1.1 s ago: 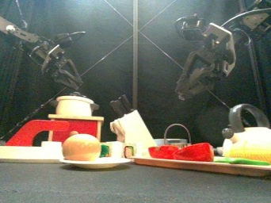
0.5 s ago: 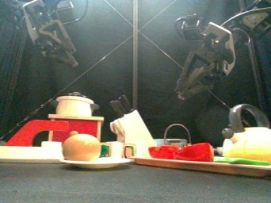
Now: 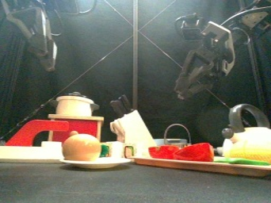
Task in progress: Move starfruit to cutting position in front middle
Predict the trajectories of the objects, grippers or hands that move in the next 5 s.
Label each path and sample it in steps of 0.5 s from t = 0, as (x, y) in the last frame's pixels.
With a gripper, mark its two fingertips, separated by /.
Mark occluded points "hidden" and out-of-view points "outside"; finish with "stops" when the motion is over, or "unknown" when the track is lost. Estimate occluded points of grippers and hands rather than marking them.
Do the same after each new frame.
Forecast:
green starfruit: hidden hidden hidden hidden hidden hidden hidden (2, 130) (12, 115) (49, 97) (109, 97)
left gripper: (48, 71)/(53, 70) outside outside outside outside outside outside outside outside (25, 111)/(39, 92) (93, 116)/(123, 91)
right gripper: (181, 99)/(177, 93) (181, 100)/(177, 94) (181, 101)/(176, 95) (180, 101)/(175, 95) (180, 101)/(175, 95) (180, 101)/(175, 95) (180, 101)/(175, 95) (180, 101)/(175, 95) (180, 101)/(176, 94) (184, 98)/(179, 91) (194, 96)/(190, 87)

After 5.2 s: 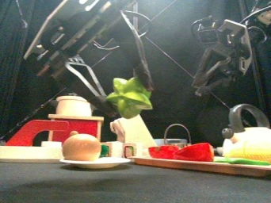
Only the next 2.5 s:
green starfruit: (130, 97) (135, 110) (138, 123) (143, 141) (152, 156) (152, 156)
left gripper: (115, 117)/(151, 90) (120, 130)/(159, 104) (121, 145)/(165, 119) (116, 168)/(177, 131) (108, 185)/(186, 137) (113, 177)/(190, 129)

